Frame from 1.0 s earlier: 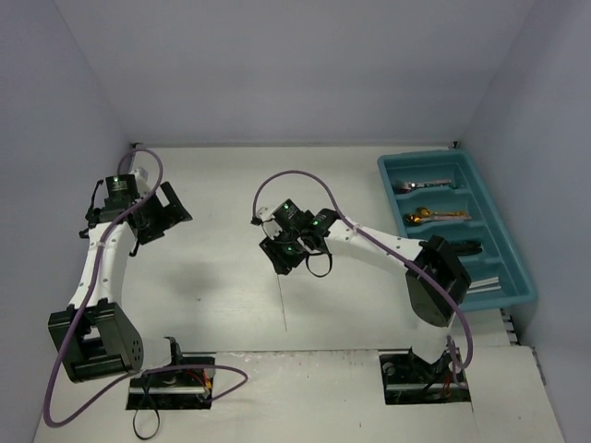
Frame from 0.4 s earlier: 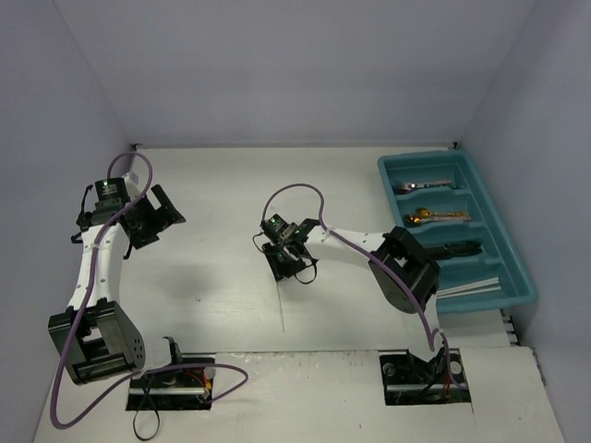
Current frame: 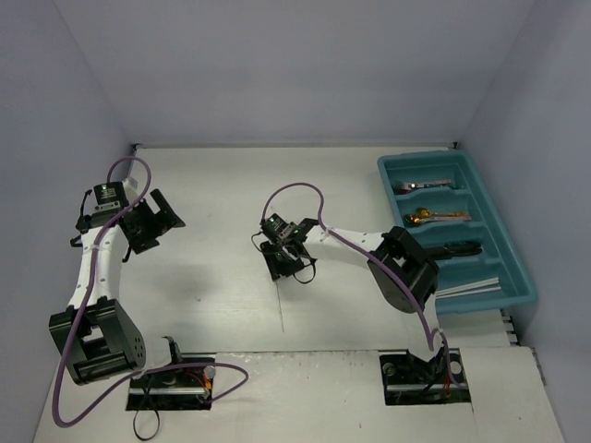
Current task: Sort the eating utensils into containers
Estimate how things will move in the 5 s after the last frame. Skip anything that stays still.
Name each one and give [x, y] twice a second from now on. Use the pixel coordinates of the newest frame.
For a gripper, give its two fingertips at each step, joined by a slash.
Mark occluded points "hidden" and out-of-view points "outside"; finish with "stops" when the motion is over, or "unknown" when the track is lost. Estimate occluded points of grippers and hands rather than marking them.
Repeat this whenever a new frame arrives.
white chopstick: [278, 296] [275, 298] [274, 291] [321, 251] [395, 225] [437, 237] [460, 266] [462, 282] [461, 290] stops
robot's left gripper: [157, 242]/[182, 223] [154, 244]/[180, 225] [151, 246]/[176, 227] [153, 246]/[178, 227] [171, 237]/[198, 222] [181, 231]/[209, 219] [183, 230]/[211, 219] [187, 230]/[213, 219] [185, 229]/[212, 219] [171, 226]/[202, 220] [162, 229]/[194, 230]
robot's right gripper: [274, 280]/[285, 276] [268, 283]/[273, 281] [264, 276]/[266, 275] [317, 235]/[320, 234] [396, 194]/[399, 196] [465, 226]/[467, 229] [485, 261]/[486, 264] [485, 279]/[487, 282] [484, 267]/[491, 280] [382, 213]/[400, 215] [331, 210]/[348, 204]

